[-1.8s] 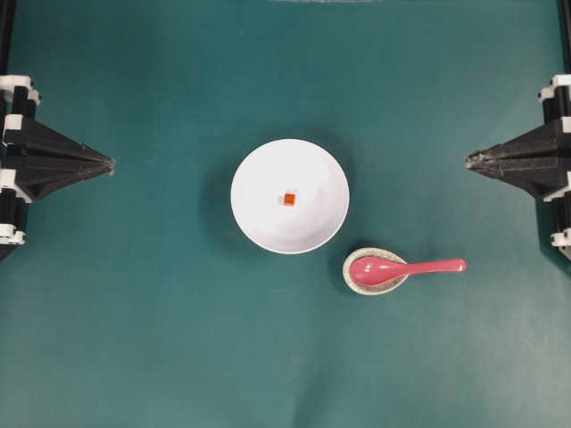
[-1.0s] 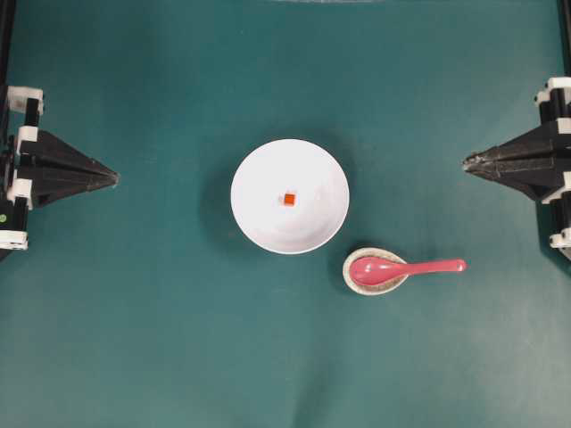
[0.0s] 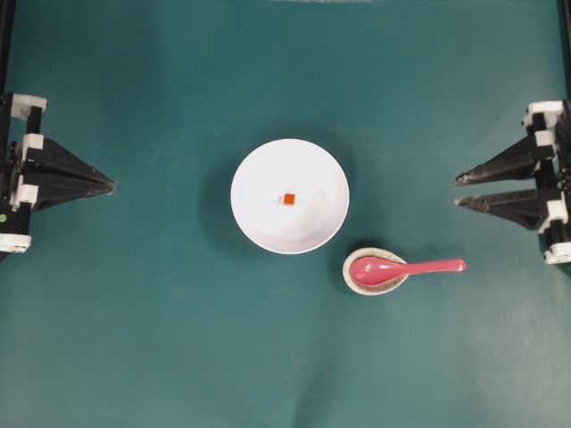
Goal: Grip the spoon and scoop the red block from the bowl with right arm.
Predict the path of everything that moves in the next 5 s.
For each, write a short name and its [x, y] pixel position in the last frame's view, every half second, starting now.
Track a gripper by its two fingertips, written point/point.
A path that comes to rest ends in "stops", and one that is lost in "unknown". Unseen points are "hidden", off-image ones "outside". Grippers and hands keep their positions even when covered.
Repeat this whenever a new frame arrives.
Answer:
robot's right gripper: [468, 216]/[461, 166] [453, 235]/[445, 182] [456, 262]/[445, 212] [454, 273]/[445, 225] [447, 286]/[440, 241] [445, 286]/[440, 240] [443, 287]/[438, 244] [444, 287]/[438, 244] [443, 287]/[437, 244] [442, 283]/[437, 244] [440, 279]/[436, 248]

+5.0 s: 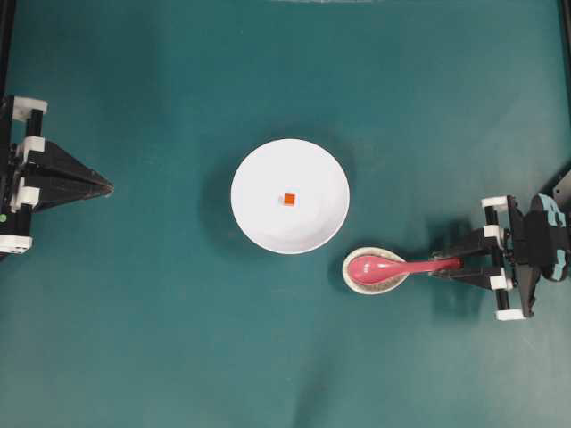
pink spoon: [399, 268] [399, 262] [396, 238] [392, 209] [384, 186] [359, 178] [337, 180] [330, 181] [333, 182] [321, 191] [308, 194]
small red block: [289, 199] [289, 199] [289, 199] [289, 199] [289, 199] [289, 199] [289, 199] [289, 199] [289, 199] [287, 199] [276, 197]
robot's right gripper: [440, 279]/[437, 248] [441, 275]/[437, 243] [440, 258]/[437, 225] [436, 223]/[435, 188] [431, 194]/[430, 158] [406, 171]/[408, 137] [369, 183]/[369, 151] [362, 166]/[364, 133] [358, 179]/[359, 147] [341, 188]/[342, 157] [327, 192]/[328, 160]

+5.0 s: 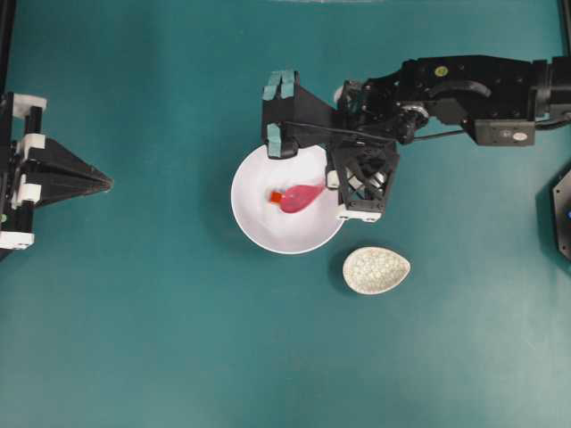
pink spoon: [307, 194] [282, 187] [278, 189] [275, 190] [279, 194] [284, 190] [296, 189] [306, 188] [314, 182] [318, 176] [317, 176]
small red block: [276, 197] [252, 192] [251, 192] [250, 193] [251, 197] [252, 191] [264, 190] [276, 188] [286, 180] [287, 174] [286, 173]
robot's right gripper: [326, 191]/[327, 160] [303, 186]/[304, 154] [297, 185]/[299, 153] [296, 189]/[298, 157] [305, 195]/[307, 163] [312, 195]/[315, 163] [321, 196]/[325, 164] [341, 198]/[345, 166] [355, 194]/[358, 161] [360, 189]/[363, 155] [360, 189]/[363, 155]

